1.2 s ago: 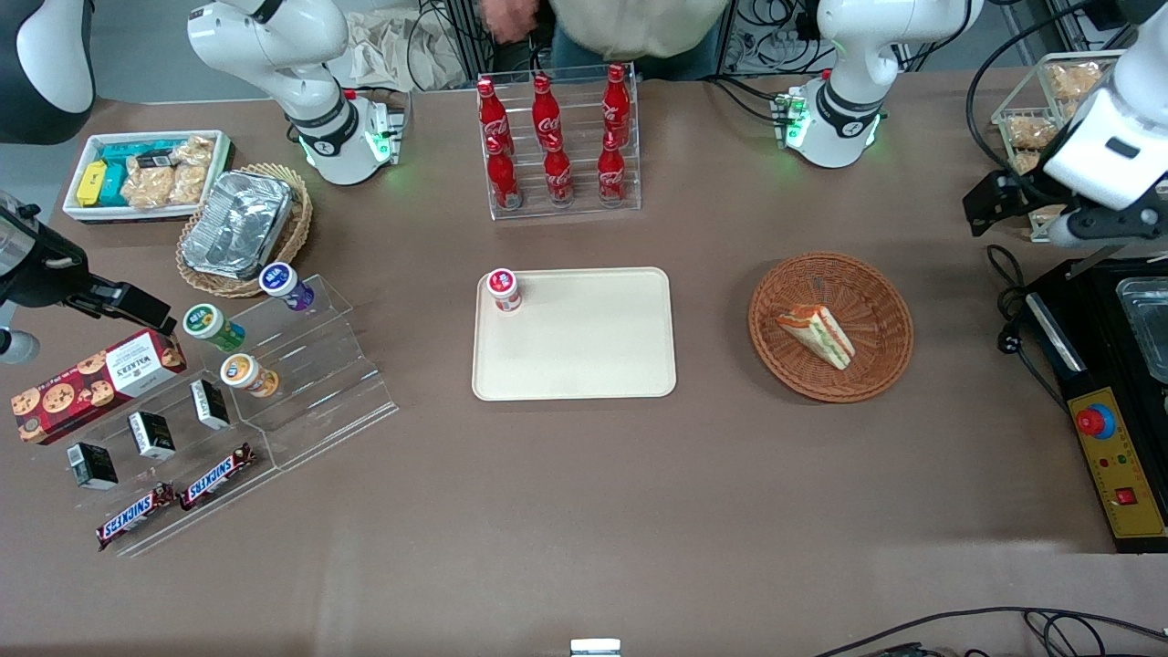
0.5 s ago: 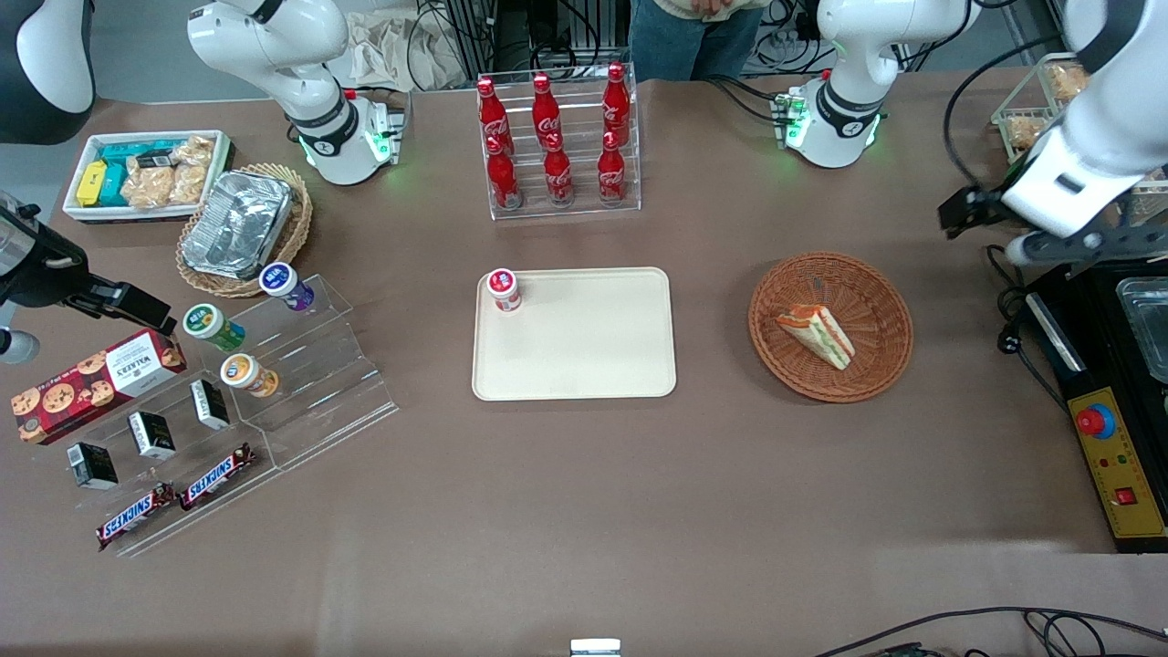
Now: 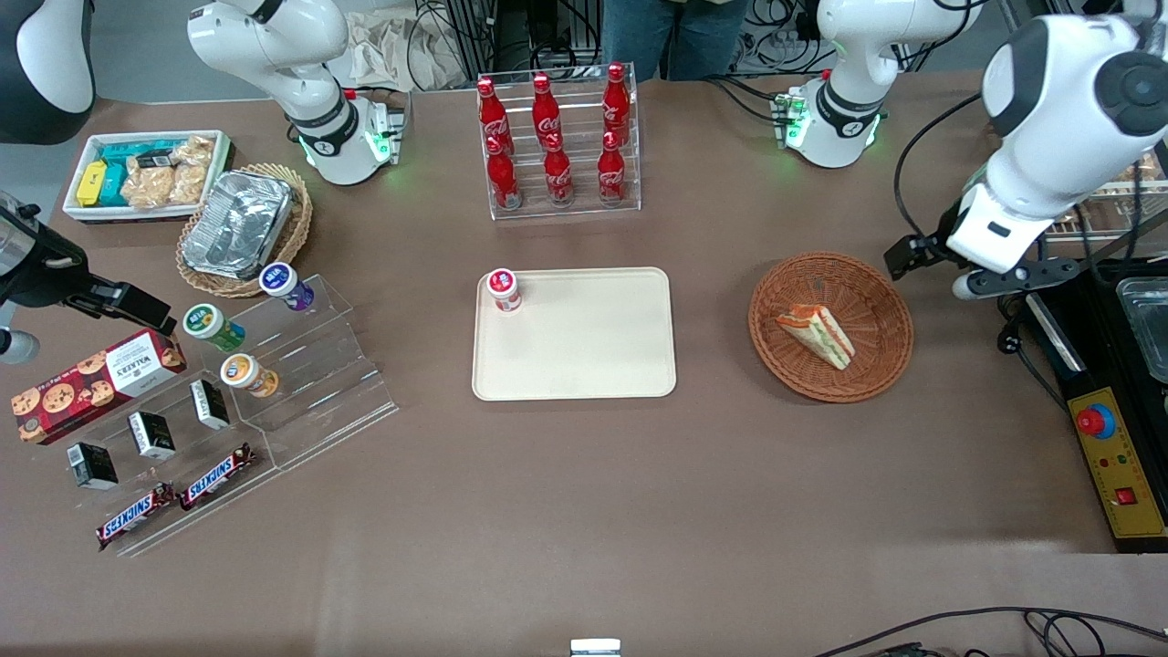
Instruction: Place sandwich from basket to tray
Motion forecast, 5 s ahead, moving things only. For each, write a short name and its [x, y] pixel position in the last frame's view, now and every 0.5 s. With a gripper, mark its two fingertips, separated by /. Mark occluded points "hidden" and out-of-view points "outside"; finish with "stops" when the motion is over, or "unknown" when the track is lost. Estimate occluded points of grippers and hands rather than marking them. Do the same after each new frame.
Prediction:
wrapped triangular sandwich: [819, 334] [819, 334] [819, 334] [819, 334] [819, 334] [844, 313] [824, 296] [753, 297] [677, 308] [640, 337] [636, 342]
gripper: [895, 275]/[954, 264] [857, 309]/[902, 284] [826, 335]/[861, 304] [807, 344]/[837, 311] [807, 334]/[828, 311] [842, 307]/[854, 294] [833, 283]/[843, 276] [742, 269]/[754, 264] [659, 284]/[670, 282] [629, 311]/[639, 311] [630, 322]/[640, 322]

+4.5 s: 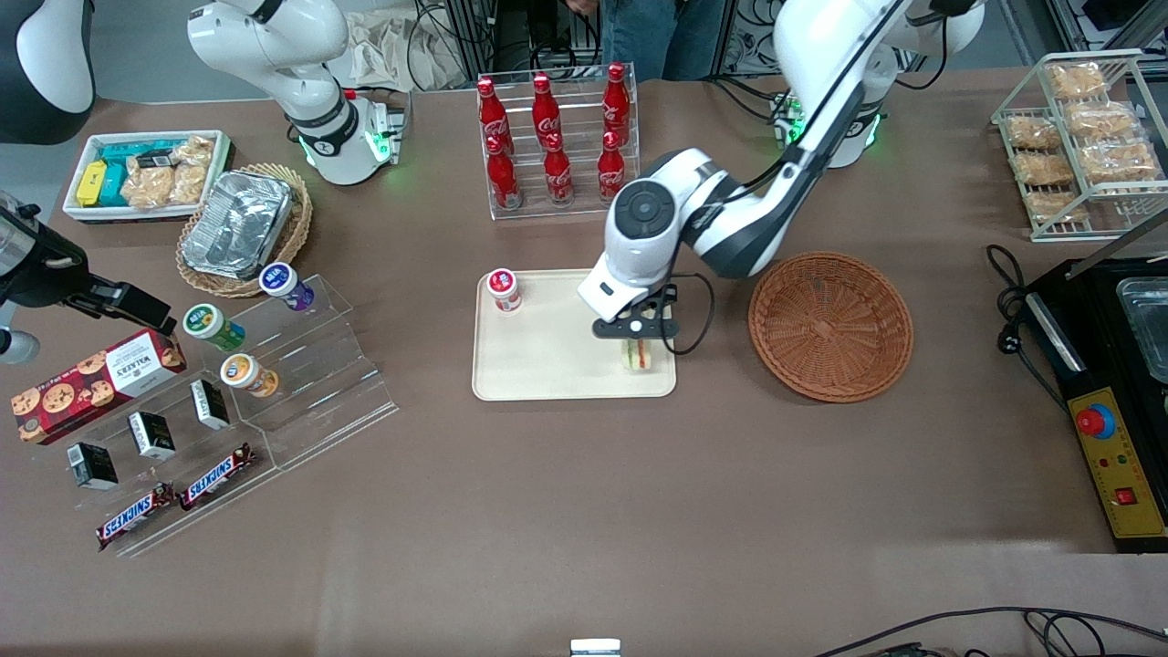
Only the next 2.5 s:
gripper: [628, 311]/[638, 312] [630, 323]/[641, 323] [652, 320]/[701, 317] [735, 287]/[798, 272] [872, 276]/[942, 261] [940, 256]/[1012, 240]

